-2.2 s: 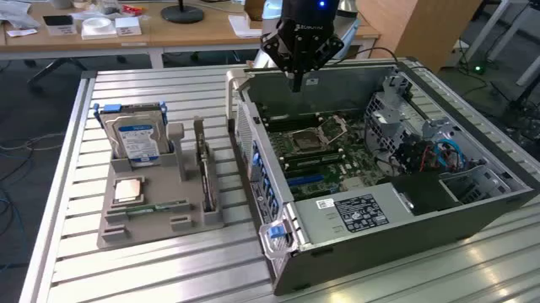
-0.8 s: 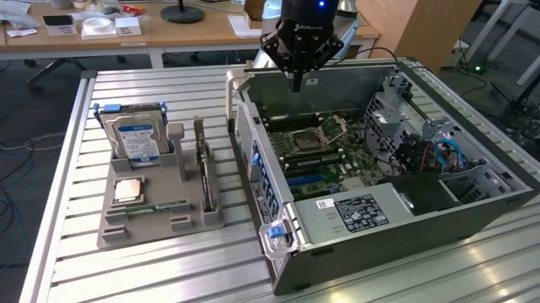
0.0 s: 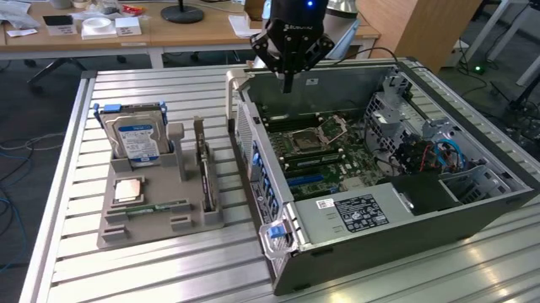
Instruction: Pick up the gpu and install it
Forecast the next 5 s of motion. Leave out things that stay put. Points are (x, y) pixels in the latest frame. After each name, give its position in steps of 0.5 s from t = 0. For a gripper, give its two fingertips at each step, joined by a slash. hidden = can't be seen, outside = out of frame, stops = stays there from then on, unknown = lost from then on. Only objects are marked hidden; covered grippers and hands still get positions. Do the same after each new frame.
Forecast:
gripper: (283, 90)/(283, 90) (275, 91)/(275, 91) (267, 91)/(267, 91) (262, 92)/(261, 92) (257, 92)/(256, 93) (250, 93)/(250, 93) (241, 94)/(241, 94) (233, 95)/(232, 95) (225, 96)/(225, 96) (219, 96)/(218, 96) (214, 97)/(214, 97)

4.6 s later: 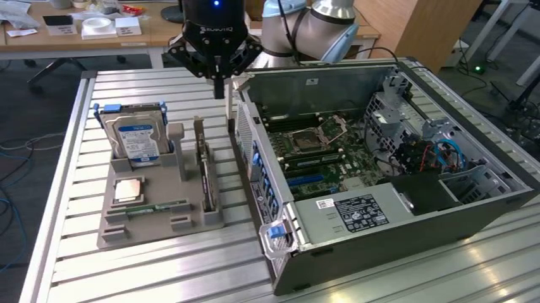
gripper: (218, 96)/(218, 96) (213, 97)/(212, 97) (205, 98)/(205, 98) (198, 98)/(198, 98) (194, 99)/(194, 99) (193, 99)/(193, 99) (193, 99)/(193, 99) (194, 101)/(193, 101) (194, 104)/(194, 104) (195, 106)/(194, 106) (195, 109)/(195, 109)

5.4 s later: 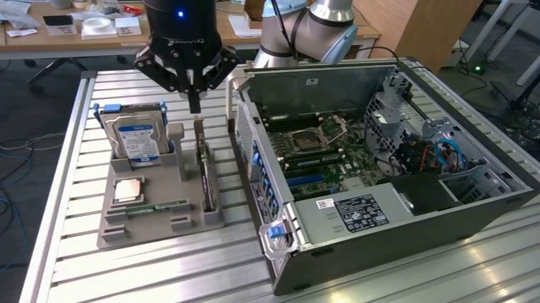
gripper: (195, 111)/(195, 111) (196, 113)/(195, 114) (196, 114)/(195, 114) (193, 115)/(193, 115) (193, 118)/(193, 118) (193, 118)/(193, 118) (193, 118)/(193, 118) (194, 118)/(193, 118) (199, 118)/(188, 119) (205, 117)/(181, 119) (206, 117)/(180, 119)

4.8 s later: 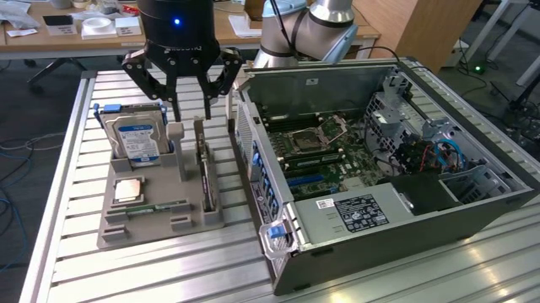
gripper: (206, 117)/(180, 118) (206, 117)/(180, 119) (207, 122)/(180, 123) (207, 126)/(181, 128) (207, 129)/(182, 131) (207, 130)/(182, 132) (207, 132)/(182, 134) (208, 136)/(183, 138) (208, 137)/(183, 139) (208, 138)/(183, 140) (208, 142)/(184, 144)

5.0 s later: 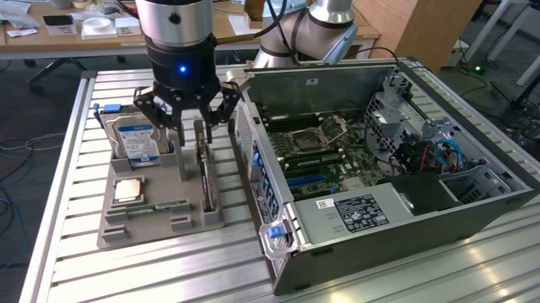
gripper: (208, 142)/(184, 144) (208, 145)/(184, 147) (208, 149)/(185, 151) (208, 150)/(185, 152) (209, 152)/(185, 154) (209, 155)/(186, 157) (211, 157)/(189, 159) (212, 160)/(189, 163) (212, 163)/(190, 166) stops

